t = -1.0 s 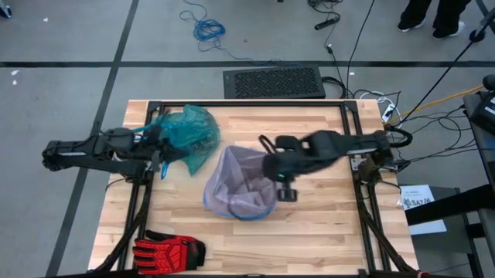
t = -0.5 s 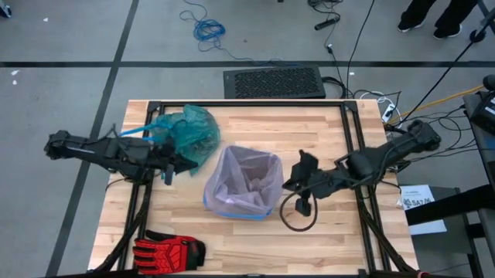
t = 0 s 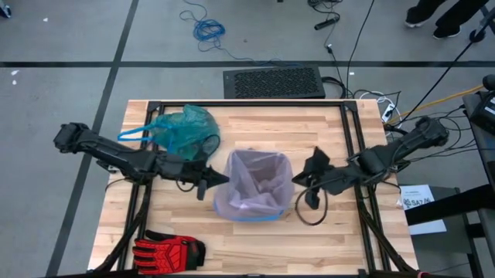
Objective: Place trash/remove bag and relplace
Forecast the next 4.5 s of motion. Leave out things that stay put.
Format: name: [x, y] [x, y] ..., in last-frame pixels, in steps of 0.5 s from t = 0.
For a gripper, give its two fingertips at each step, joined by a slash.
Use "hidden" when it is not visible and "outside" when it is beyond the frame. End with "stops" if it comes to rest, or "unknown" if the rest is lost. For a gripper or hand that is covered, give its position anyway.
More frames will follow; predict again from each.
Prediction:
robot's left gripper: [227, 180]/[227, 180] [218, 156]/[218, 156] [211, 159]/[211, 159] [211, 164]/[211, 164] [200, 157]/[200, 157] [195, 149]/[195, 149] stops
robot's right gripper: [291, 181]/[291, 181] [303, 168]/[303, 168] [307, 165]/[307, 165] [309, 167]/[309, 167] [312, 161]/[312, 161] [309, 162]/[309, 162] stops

